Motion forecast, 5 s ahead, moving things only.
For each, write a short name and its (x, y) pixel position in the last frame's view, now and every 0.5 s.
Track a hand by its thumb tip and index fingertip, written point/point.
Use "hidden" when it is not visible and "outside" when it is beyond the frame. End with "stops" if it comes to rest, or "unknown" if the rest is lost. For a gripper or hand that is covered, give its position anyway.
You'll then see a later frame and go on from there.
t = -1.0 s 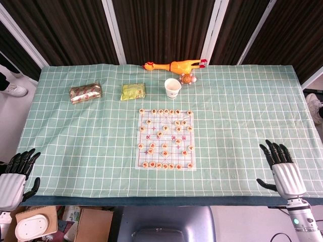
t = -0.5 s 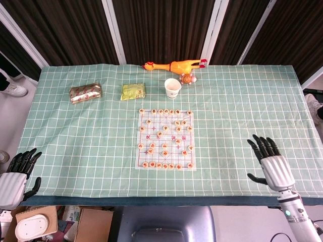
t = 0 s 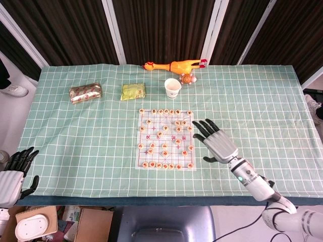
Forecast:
round wooden xiangqi piece with red character: (165, 146) (165, 146) (165, 146) (165, 146) (165, 146) (165, 146) (163, 138) (161, 130) (159, 133) stops
left robot hand: (37, 176)/(38, 151) (34, 175)/(35, 150) (32, 173)/(32, 148) (31, 172)/(30, 146) stops
right robot hand: (203, 158)/(193, 136) (179, 148)/(172, 134) (169, 148)/(162, 136) (165, 149)/(158, 137) (166, 150)/(158, 138) (166, 150)/(159, 138) (164, 142)/(159, 131) (160, 133)/(158, 123) (159, 136)/(156, 126) (164, 139)/(158, 124) (175, 142)/(166, 120)

